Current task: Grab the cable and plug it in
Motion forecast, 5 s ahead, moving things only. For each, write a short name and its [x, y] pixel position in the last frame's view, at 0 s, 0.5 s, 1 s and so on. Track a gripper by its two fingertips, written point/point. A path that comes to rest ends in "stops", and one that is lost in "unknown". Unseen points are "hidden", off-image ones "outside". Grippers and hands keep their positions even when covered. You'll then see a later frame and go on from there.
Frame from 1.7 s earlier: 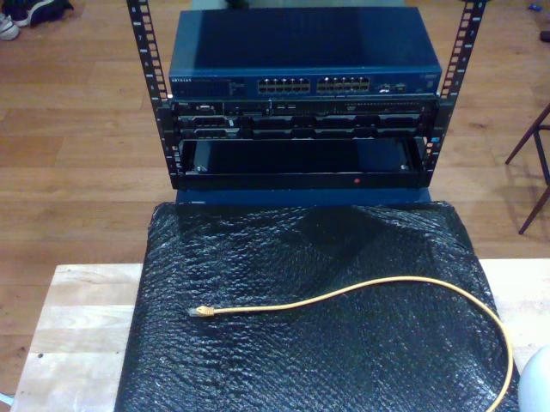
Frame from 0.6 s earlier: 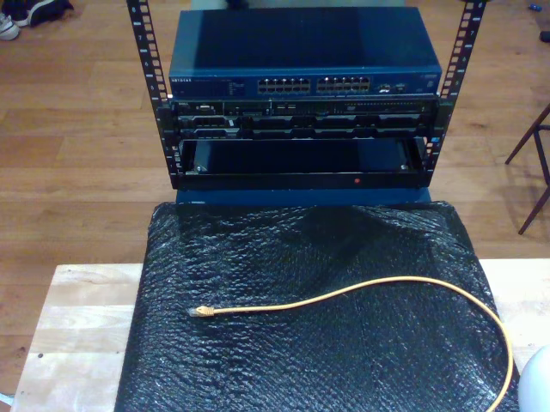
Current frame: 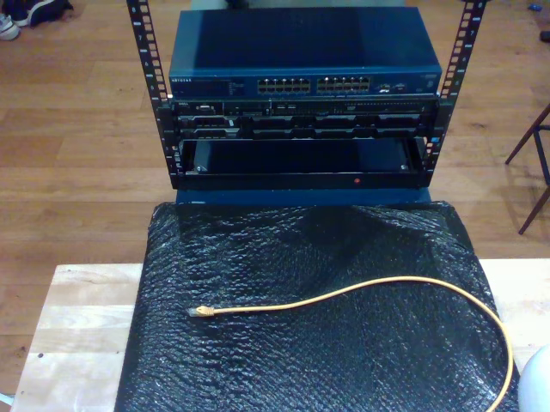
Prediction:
robot's left gripper: outside outside outside outside outside outside [34, 394]/outside [58, 372]/outside [67, 365]/outside [66, 366]/outside [66, 370]/outside
robot's right gripper: outside outside outside outside outside outside outside outside [542, 229]/[533, 170] [399, 221]/[386, 169] [307, 246]/[298, 198]

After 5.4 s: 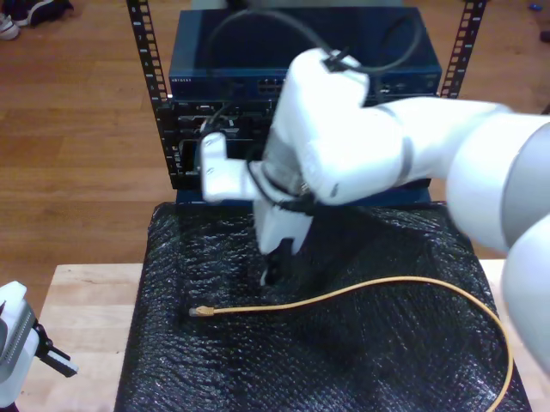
yellow ethernet cable: [387, 280] [387, 280] [387, 280] [387, 280] [387, 280] [388, 279] [402, 276] [423, 271] [445, 267] [438, 282] [441, 291]
robot's left gripper: [67, 372]/outside [68, 374]/outside [69, 375]/outside [69, 375]/outside [69, 376]/outside [69, 376]/outside [71, 378]/outside [101, 365]/outside [170, 316]/[151, 368] [228, 255]/[215, 303] [295, 210]/[286, 258]
robot's right gripper: [272, 279]/[264, 230] [243, 310]/[239, 261] [220, 330]/[221, 282] [220, 324]/[222, 286] [219, 319]/[220, 294] [218, 314]/[219, 301] [218, 293]/[218, 287] [247, 254]/[246, 248] [303, 238]/[303, 232] [345, 245]/[345, 238] [361, 246]/[361, 240]

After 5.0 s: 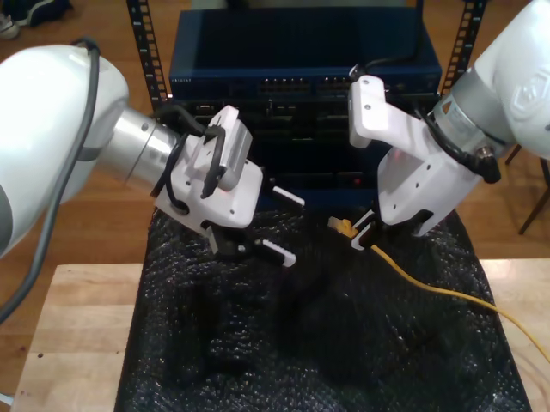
yellow ethernet cable: [441, 291] [436, 288] [426, 288] [426, 286] [426, 289] [425, 294] [426, 299] [425, 299] [420, 291] [412, 283] [404, 282]
robot's left gripper: [295, 210]/[286, 258] [301, 206]/[295, 249] [304, 214]/[299, 249] [306, 221]/[303, 241] [308, 225]/[306, 236] [307, 226]/[307, 233] [307, 229]/[307, 235] [290, 229]/[290, 233] [253, 212]/[251, 215] [251, 190]/[249, 192] [243, 188]/[238, 189]
robot's right gripper: [361, 246]/[361, 240] [353, 237]/[352, 230] [331, 240]/[331, 234] [332, 241]/[331, 235] [330, 241]/[330, 237] [328, 242]/[328, 238] [336, 248]/[333, 217] [356, 238]/[352, 183] [354, 219]/[343, 150] [318, 215]/[305, 139] [287, 216]/[270, 136]

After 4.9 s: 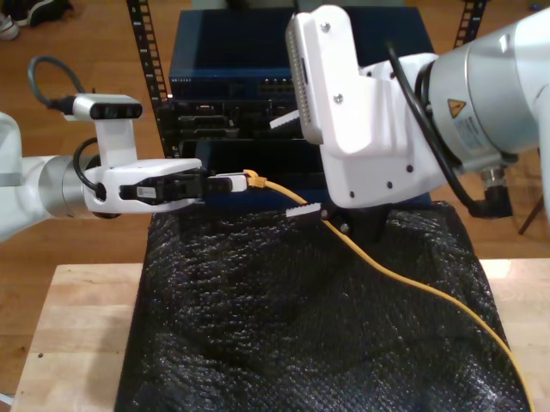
yellow ethernet cable: [407, 282] [396, 285] [389, 289] [385, 291] [384, 291] [388, 286] [391, 281] [397, 275] [400, 272] [401, 268] [420, 253]
robot's left gripper: [244, 188]/[240, 189] [238, 184]/[232, 185] [234, 186]/[228, 186] [230, 187]/[223, 186] [229, 188]/[222, 187] [228, 187]/[221, 187] [232, 189]/[224, 189] [232, 190]/[225, 190] [233, 189]/[217, 187] [246, 175]/[192, 172] [245, 153]/[206, 153]
robot's right gripper: [295, 212]/[279, 133] [275, 209]/[262, 128] [266, 216]/[254, 146] [262, 205]/[253, 149] [254, 204]/[246, 155] [247, 193]/[243, 167] [246, 194]/[243, 168] [245, 189]/[243, 170] [245, 185]/[243, 175] [243, 180]/[242, 170] [285, 153]/[285, 143]

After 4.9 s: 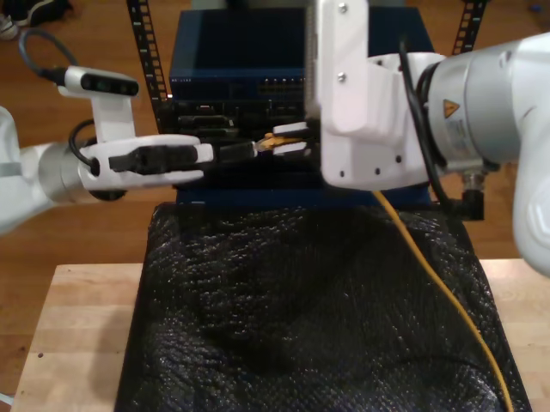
yellow ethernet cable: [416, 251] [444, 261] [471, 270] [480, 274] [476, 276] [475, 277] [475, 278] [476, 281] [477, 284] [480, 277] [483, 270]
robot's left gripper: [247, 158]/[206, 157] [233, 157]/[210, 169] [178, 198]/[165, 230] [104, 239]/[80, 280] [20, 323]/outside outside outside outside outside outside outside
robot's right gripper: [283, 151]/[283, 141] [340, 183]/[341, 175] [392, 209]/[392, 202] [387, 233]/[388, 227] [391, 236]/[392, 231] [393, 241]/[393, 236] [393, 244]/[394, 238] [394, 248]/[394, 242] [395, 252]/[396, 246] [396, 261]/[397, 255] [408, 233]/[409, 227]

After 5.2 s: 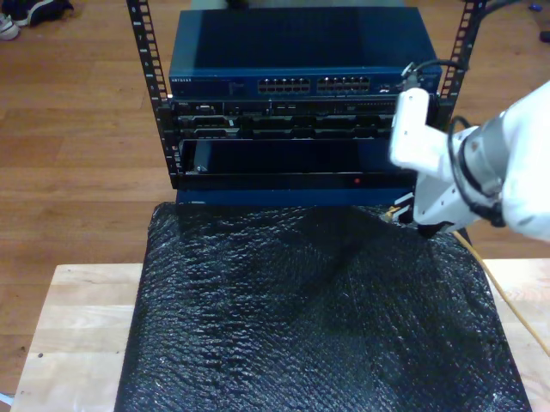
yellow ethernet cable: [484, 267] [479, 277] [480, 277] [478, 266] [470, 245] [459, 240] [447, 230] [449, 222] [459, 219] [465, 219] [471, 219]
robot's right gripper: [404, 216]/[405, 210] [389, 196]/[389, 189] [367, 175]/[368, 169] [373, 150]/[374, 143] [371, 116]/[372, 109] [361, 122]/[362, 115] [341, 89]/[341, 83] [354, 89]/[354, 83] [361, 80]/[362, 73] [381, 83]/[382, 77] [393, 86]/[394, 81]

